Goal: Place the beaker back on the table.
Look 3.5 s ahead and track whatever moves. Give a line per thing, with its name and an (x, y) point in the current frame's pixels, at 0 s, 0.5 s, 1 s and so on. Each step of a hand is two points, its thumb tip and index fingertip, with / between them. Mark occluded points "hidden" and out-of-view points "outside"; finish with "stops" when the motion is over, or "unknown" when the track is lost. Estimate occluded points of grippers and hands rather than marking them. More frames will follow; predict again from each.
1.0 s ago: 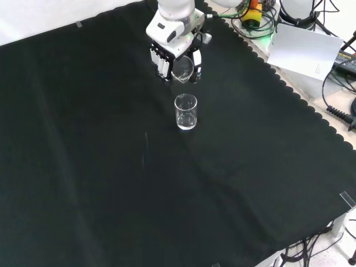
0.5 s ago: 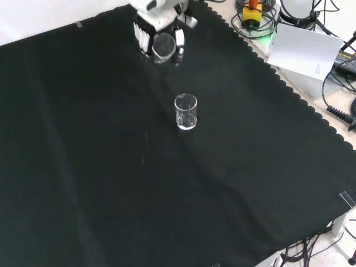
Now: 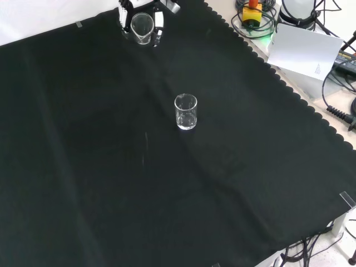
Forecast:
clear glass beaker: (142, 28) (142, 62) (140, 75) (138, 88) (137, 98) (136, 97) (137, 100) (135, 99)
white and black robot hand: (156, 45)/(127, 37) (158, 75)/(128, 71) (156, 86)/(127, 83) (153, 98)/(125, 96) (152, 106)/(125, 105) (151, 105)/(123, 103) (153, 110)/(127, 108) (148, 107)/(119, 108)

